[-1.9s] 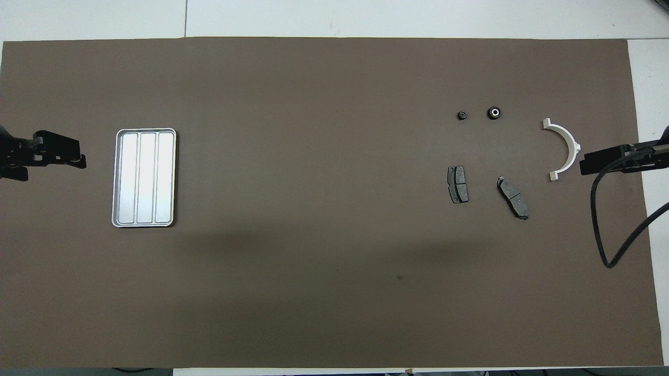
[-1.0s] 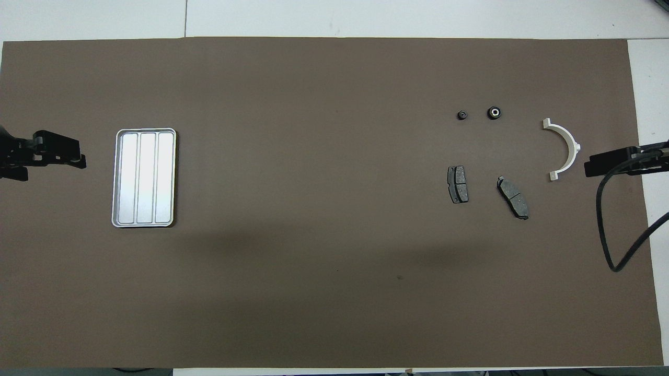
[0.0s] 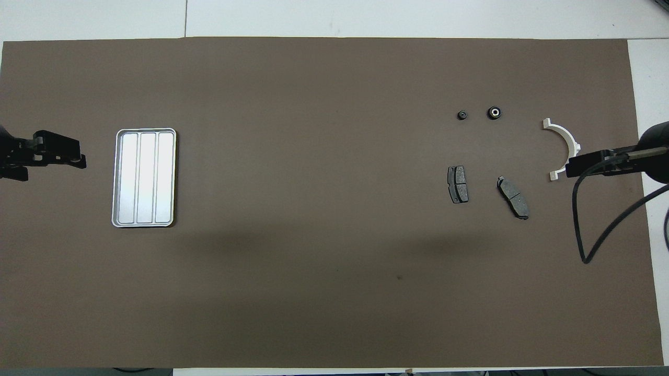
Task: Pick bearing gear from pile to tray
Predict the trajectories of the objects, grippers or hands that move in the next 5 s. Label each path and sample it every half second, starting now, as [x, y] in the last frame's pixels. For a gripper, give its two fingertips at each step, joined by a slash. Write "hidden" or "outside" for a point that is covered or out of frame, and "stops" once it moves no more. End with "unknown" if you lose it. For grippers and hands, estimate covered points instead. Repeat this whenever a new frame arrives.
robot's right gripper: [626, 166]/[571, 171] [565, 151]/[519, 157] [517, 141]/[476, 143] [498, 129]/[461, 128] [484, 123]/[449, 121] [482, 120]/[449, 117] [477, 121]/[449, 116] [471, 118]/[452, 114] [467, 115]/[458, 113] [471, 119]/[462, 117] [503, 125]/[491, 123]

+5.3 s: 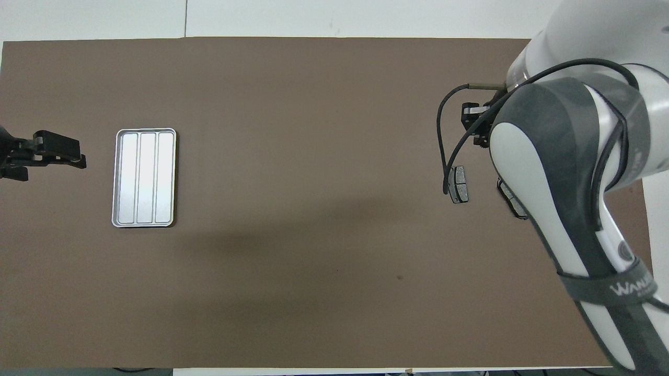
robot's left gripper: [79, 161]/[23, 173] [79, 161]/[23, 173] [79, 161]/[23, 173] [79, 161]/[23, 173] [79, 161]/[23, 173] [79, 161]/[23, 173] [79, 161]/[23, 173] [113, 151]/[61, 166] [255, 146]/[215, 163] [306, 149]/[272, 164] [314, 169]/[284, 182]
robot's right gripper: [491, 141]/[477, 139] [380, 175]/[368, 169] [314, 192]/[305, 187] [305, 193]/[297, 187] [307, 192]/[299, 188] [319, 198]/[298, 184] [374, 159]/[336, 142] [511, 109]/[465, 108] [536, 103]/[495, 105] [510, 111]/[475, 112] [510, 110]/[474, 111]

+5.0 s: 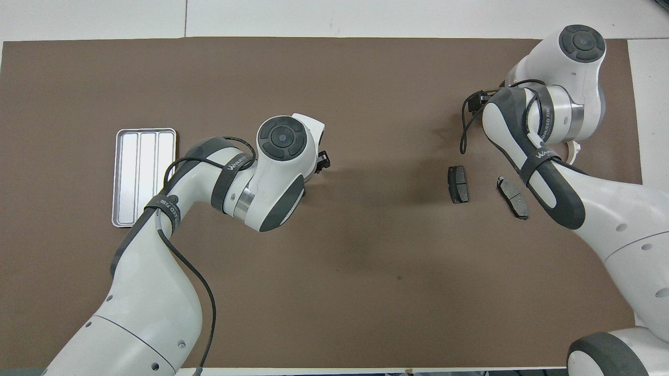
small black bearing gear: hidden hidden hidden hidden hidden [164, 190] [139, 197] [142, 202] stops
robot's left gripper: [313, 167]/[282, 181] [312, 178]/[283, 192] [311, 182]/[290, 191] [303, 186]/[295, 189] [246, 175]/[237, 178] [162, 185]/[153, 185] [140, 191]/[130, 191] [145, 198]/[136, 198] [152, 197]/[129, 198] [148, 177]/[110, 179] [148, 165]/[109, 166]
robot's right gripper: [509, 110]/[474, 112] [513, 108]/[478, 109] [509, 110]/[477, 111] [503, 110]/[482, 110] [499, 110]/[486, 110] [512, 117]/[498, 117] [507, 130]/[489, 130] [359, 182]/[342, 174] [307, 203]/[294, 195] [303, 199]/[292, 192] [303, 197]/[292, 190]

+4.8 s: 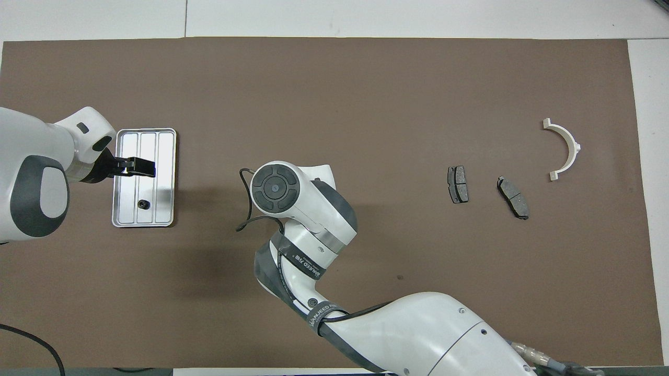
larger silver-centred bearing gear: hidden hidden hidden [297, 197] hidden hidden hidden hidden hidden [161, 163] [144, 166]
robot's left gripper: [150, 171]/[112, 172] [155, 160]/[116, 162] [210, 146]/[171, 156] [274, 164]/[237, 176] [311, 184]/[280, 196] [305, 187]/[283, 196] [305, 190]/[284, 198] [305, 189]/[286, 197] [300, 191]/[288, 197] [211, 160]/[197, 163] [131, 165]/[116, 165]
robot's right gripper: [302, 196]/[291, 189] [305, 197]/[293, 190] [334, 182]/[303, 162] [387, 148]/[351, 134] [448, 123]/[409, 118] [534, 123]/[487, 126] [622, 161]/[563, 166] [639, 175]/[579, 178] [637, 171]/[577, 174] stops

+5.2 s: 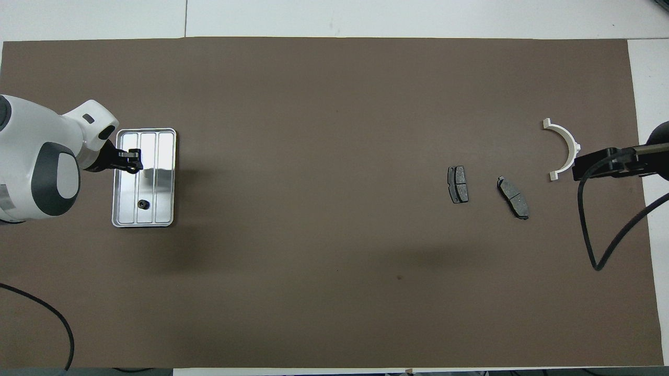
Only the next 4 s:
larger silver-centred bearing gear: [134, 168] [145, 165] stops
robot's left gripper: [139, 163]/[125, 164] [149, 159]/[136, 160] [153, 162]/[138, 164] [157, 159]/[121, 162] [114, 166]/[72, 171] [93, 201]/[45, 205] [89, 198]/[36, 203] [68, 184]/[11, 189] [60, 187]/[1, 189]

